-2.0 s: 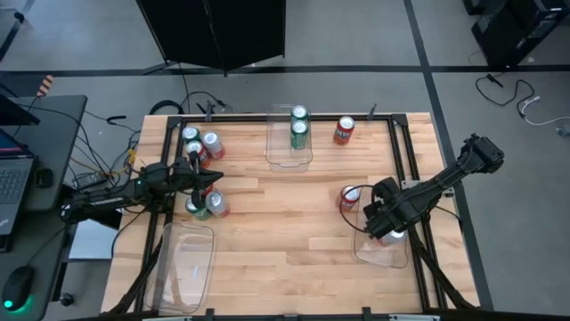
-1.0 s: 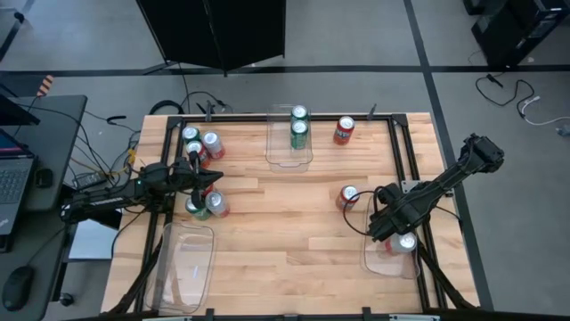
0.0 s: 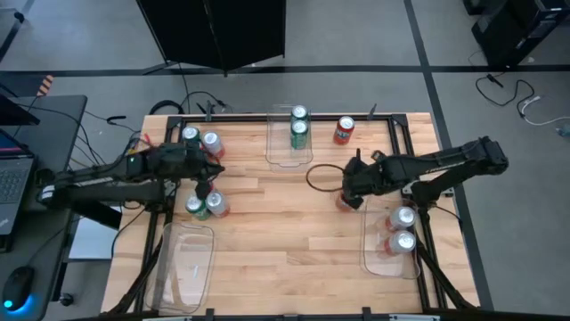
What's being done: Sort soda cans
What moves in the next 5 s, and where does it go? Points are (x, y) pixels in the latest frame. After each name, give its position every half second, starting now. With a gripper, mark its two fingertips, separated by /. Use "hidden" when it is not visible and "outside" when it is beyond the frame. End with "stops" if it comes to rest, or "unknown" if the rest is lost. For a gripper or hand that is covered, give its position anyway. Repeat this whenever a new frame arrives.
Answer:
red soda can: hidden hidden hidden (198, 153) (198, 155) (199, 155) (199, 155) (200, 149) (201, 142) (205, 167) (200, 221)
robot's left gripper: (225, 168)/(225, 169) (205, 163)/(205, 163) (190, 161)/(192, 162) (190, 148)/(201, 157) (186, 142)/(201, 154) (187, 143)/(202, 153) (190, 147)/(204, 157) (189, 142)/(200, 151) (188, 131)/(198, 141) (194, 152)/(202, 166) (193, 203)/(200, 218)
robot's right gripper: (352, 176)/(353, 176) (305, 166)/(305, 166) (302, 161)/(302, 161) (302, 160)/(303, 160) (303, 161)/(303, 161) (303, 164)/(303, 163) stops

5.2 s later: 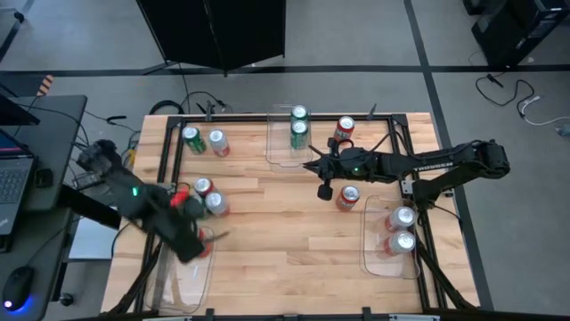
red soda can: (198, 243) (178, 269) (175, 264) (175, 260) (176, 262) stops
robot's left gripper: (186, 230)/(195, 245) (171, 266)/(186, 276) (163, 264)/(180, 271) (165, 262)/(182, 268) (162, 263)/(179, 268) (158, 261)/(182, 271) (153, 258)/(178, 268) (184, 225)/(206, 236) (193, 175)/(214, 185) (186, 172)/(207, 182) (192, 179)/(211, 188)

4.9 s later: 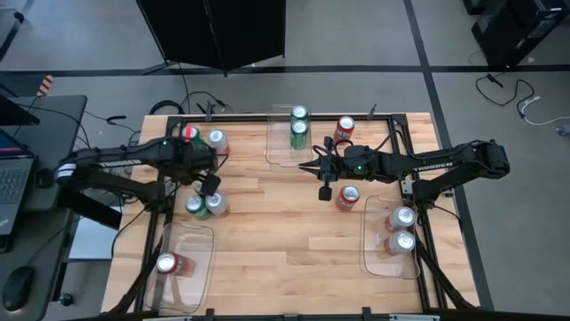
robot's left gripper: (189, 178)/(209, 187) (196, 181)/(214, 189) (199, 181)/(212, 188) (192, 165)/(205, 175) (194, 189)/(203, 204) (182, 216)/(191, 232) (166, 233)/(182, 243) (168, 236)/(184, 241) (166, 233)/(183, 237) (161, 236)/(181, 242) (160, 235)/(181, 242)

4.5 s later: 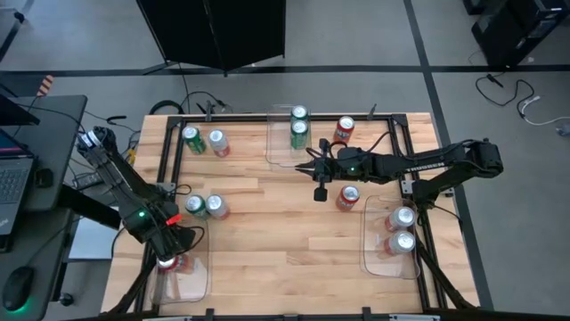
robot's left gripper: (161, 236)/(181, 242) (160, 235)/(181, 242) (157, 231)/(178, 238) (174, 210)/(192, 219) (211, 192)/(219, 203) (222, 174)/(225, 177) (245, 181)/(245, 181) (255, 179)/(255, 179) (252, 170)/(252, 170) (222, 138)/(222, 139) (198, 129)/(201, 132)
robot's right gripper: (296, 169)/(296, 168) (296, 169)/(296, 168) (296, 169)/(296, 168) (295, 170)/(296, 169) (295, 172)/(295, 171) (292, 178)/(292, 176) (290, 180)/(290, 178) (286, 187)/(286, 183) (273, 194)/(274, 188) (273, 194)/(274, 185) (282, 190)/(284, 177)

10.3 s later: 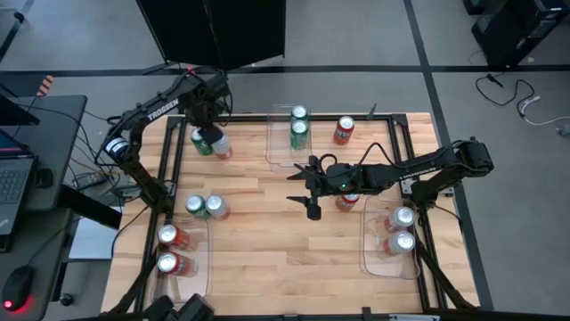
green soda can: (201, 142) (201, 142) (201, 142) (201, 141) (202, 138) (214, 113) (243, 100) (268, 106) (282, 116) (279, 121) (279, 122)
robot's left gripper: (199, 127)/(205, 135) (193, 124)/(205, 137) (193, 129)/(206, 140) (192, 134)/(204, 145) (193, 130)/(202, 139) (200, 108)/(211, 116) (226, 93)/(235, 103) (263, 96)/(268, 108) (270, 104)/(270, 117) (270, 110)/(269, 123) (273, 112)/(273, 125)
robot's right gripper: (287, 197)/(288, 180) (287, 197)/(288, 180) (287, 197)/(288, 180) (287, 197)/(288, 180) (287, 197)/(288, 180) (287, 197)/(288, 180) (290, 183)/(292, 166) (308, 155)/(313, 139) (311, 149)/(317, 133) stops

